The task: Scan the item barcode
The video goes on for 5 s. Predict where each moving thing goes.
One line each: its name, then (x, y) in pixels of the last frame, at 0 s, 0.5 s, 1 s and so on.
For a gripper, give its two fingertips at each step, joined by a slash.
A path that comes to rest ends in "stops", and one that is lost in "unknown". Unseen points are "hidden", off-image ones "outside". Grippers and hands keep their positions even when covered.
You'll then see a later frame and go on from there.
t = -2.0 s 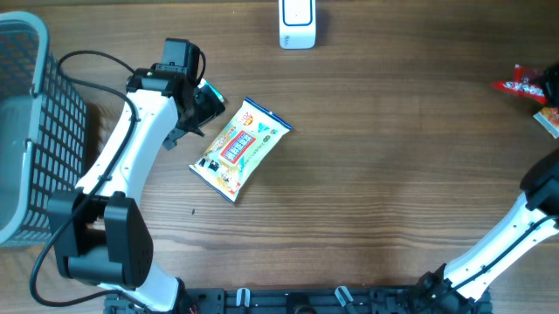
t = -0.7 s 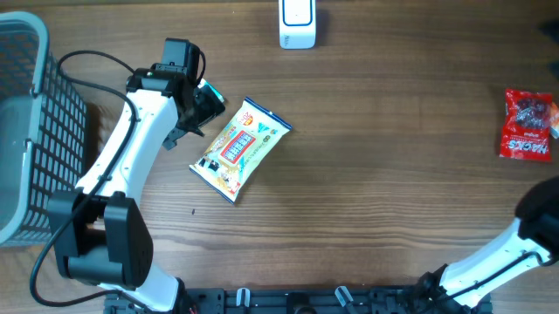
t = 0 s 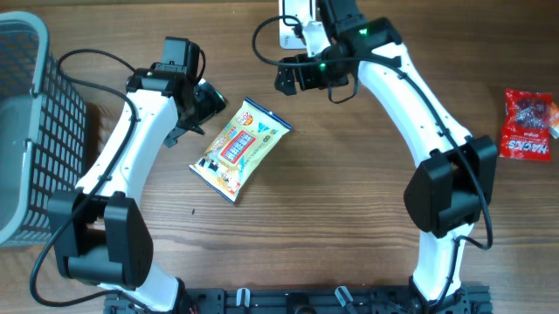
small teal tissue pack: (206, 96) hidden hidden hidden hidden hidden hidden hidden (171, 146) stops
robot's left gripper: (177, 133)/(212, 109) (173, 127)/(200, 100) (211, 109)/(221, 100) (179, 121)/(180, 121) (193, 141)/(197, 141) (187, 145)/(192, 143) (175, 152)/(181, 150) (175, 153)/(192, 149) (109, 125)/(135, 99) (10, 237)/(17, 174) (30, 246)/(39, 185)
robot's right gripper: (277, 85)/(313, 79) (272, 75)/(307, 68) (272, 75)/(307, 68) (272, 75)/(308, 68) (272, 75)/(308, 68) (272, 75)/(308, 68) (272, 75)/(308, 68) (272, 75)/(308, 68) (272, 75)/(308, 68) (264, 72)/(300, 82) (165, 150)/(198, 131)

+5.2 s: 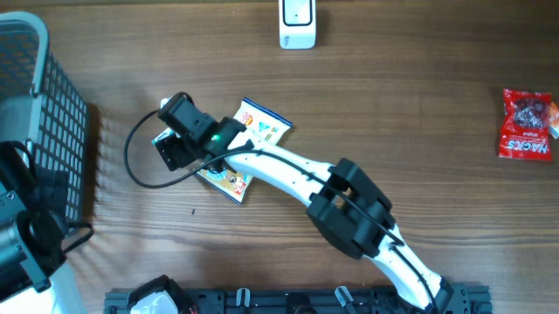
small teal tissue pack: (171, 146) (171, 145) (193, 132) (243, 106) (308, 110) (333, 114) (340, 113) (346, 111) (348, 112) (348, 115) (350, 120)
robot's left gripper: (32, 246)/(41, 186) (34, 249)/(45, 189) (35, 249)/(45, 189) (35, 249)/(45, 189) (46, 238)/(57, 180) (108, 192)/(136, 148) (161, 165)/(198, 133) (191, 166)/(228, 142) (215, 169)/(229, 161) stops
robot's right gripper: (162, 152)/(191, 135) (165, 153)/(184, 142) (180, 139)/(183, 138) (237, 109)/(237, 110) (326, 107)/(326, 107) (348, 119)/(348, 119) (365, 115)/(382, 135) (345, 124)/(348, 126) (347, 106)/(347, 106) (356, 117)/(356, 117) (352, 104)/(352, 105)

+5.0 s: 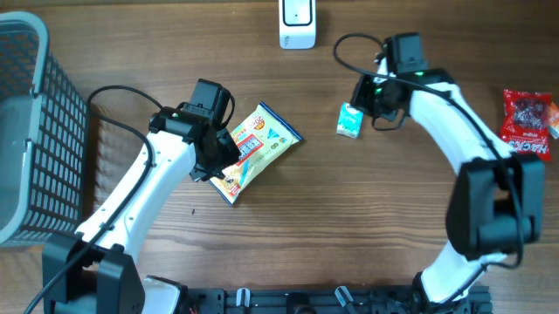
small teal tissue pack: (350, 120) (359, 138) (368, 138) (368, 138) (367, 138) (366, 138) (360, 137) (353, 135) (354, 135) (356, 135) (359, 135)
robot's left gripper: (216, 168)/(230, 160) (215, 168)/(231, 159) (222, 164)/(244, 150) (320, 134)/(346, 124) (353, 154)/(376, 147) (353, 143)/(361, 140) (358, 141)/(358, 141) (318, 120)/(318, 120) (335, 153)/(349, 136) (336, 140)/(356, 125) (340, 130)/(342, 129)
robot's right gripper: (352, 104)/(352, 105) (343, 138)/(343, 138) (371, 119)/(409, 138) (402, 135)/(431, 161) (401, 135)/(430, 161) (401, 135)/(430, 161) (401, 135)/(430, 161) (389, 135)/(412, 161) (370, 122)/(389, 145) (370, 124)/(390, 148) (389, 123)/(405, 151)

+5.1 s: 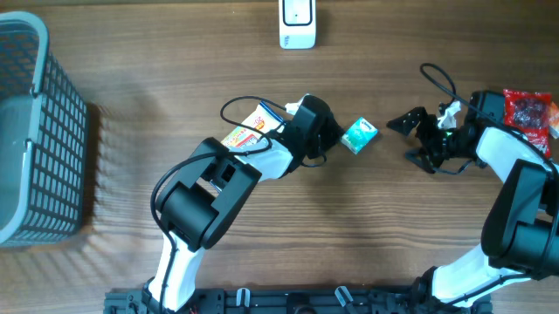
pale yellow wipes pack with blue edges: (248, 153) (248, 153) (246, 153) (245, 153) (242, 156) (238, 160) (235, 163) stops
small teal tissue pack: (359, 135) (359, 135) (363, 135) (363, 134) (345, 129) (332, 122) (324, 114) (328, 128) (338, 154) (344, 172) (344, 172)
robot's left gripper: (341, 131)/(341, 130) (334, 134)/(351, 116) (347, 142)/(363, 131) (351, 140)/(351, 140) (329, 132)/(329, 132) (324, 141)/(324, 141) (304, 125)/(304, 125) (319, 121)/(319, 121) (305, 136)/(305, 136) (217, 137)/(254, 115) (186, 154)/(222, 127)
robot's right gripper: (389, 125)/(406, 153) (389, 127)/(406, 154) (389, 128)/(406, 155) (389, 128)/(406, 155) (386, 132)/(404, 157) (377, 129)/(392, 150) (375, 128)/(379, 123) (367, 126)/(378, 150) (384, 131)/(410, 153) (360, 149)/(392, 172) (349, 171)/(374, 198)

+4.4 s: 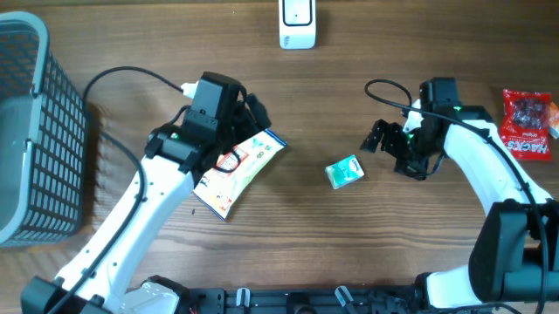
small teal tissue pack: (344, 172) (344, 172) (344, 172) (345, 173) (347, 174) (322, 132) (320, 113) (312, 112) (309, 112) (316, 113) (335, 113)
robot's left gripper: (223, 133)/(260, 111) (186, 154)/(222, 127) (186, 154)/(221, 127) (185, 157)/(221, 130) (185, 157)/(221, 130) (182, 157)/(218, 130) (174, 157)/(208, 128) stops
robot's right gripper: (362, 148)/(394, 169) (350, 173)/(375, 199) (337, 173)/(362, 198) (342, 170)/(361, 192) (351, 176)/(353, 177) (327, 135)/(328, 135) (323, 114)/(323, 114) (318, 111)/(318, 111) (312, 115)/(312, 115) (312, 116)/(312, 115) (343, 115)/(344, 115)

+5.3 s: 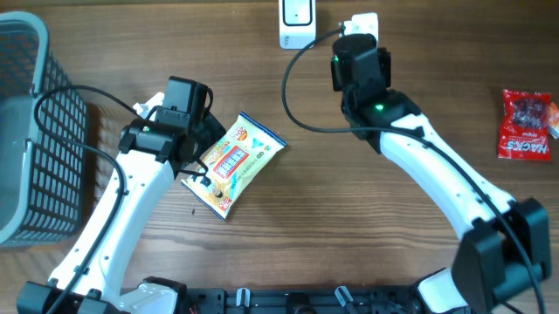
pale yellow wipes pack with blue edges: (234, 165) (234, 165) (234, 165) (234, 165) (234, 165) (234, 165) (234, 165) (234, 165) (234, 165) (242, 165) (263, 167)
small teal tissue pack: hidden hidden hidden (461, 7) (508, 56) (556, 105) hidden hidden hidden hidden hidden
robot's left gripper: (174, 157)/(208, 128) (174, 157)/(208, 128) (174, 157)/(208, 128) (174, 157)/(208, 128) (174, 157)/(208, 128) (174, 157)/(208, 128) (174, 157)/(208, 128) (174, 157)/(208, 128) (174, 157)/(208, 128) (180, 158)/(216, 131) (181, 172)/(215, 150)
robot's right gripper: (363, 47)/(365, 47) outside (302, 1)/outside outside (545, 72)/(546, 71) outside (532, 81)/outside (426, 78)/(461, 98) (313, 104)/(342, 121) (305, 102)/(334, 122) (320, 101)/(352, 118)

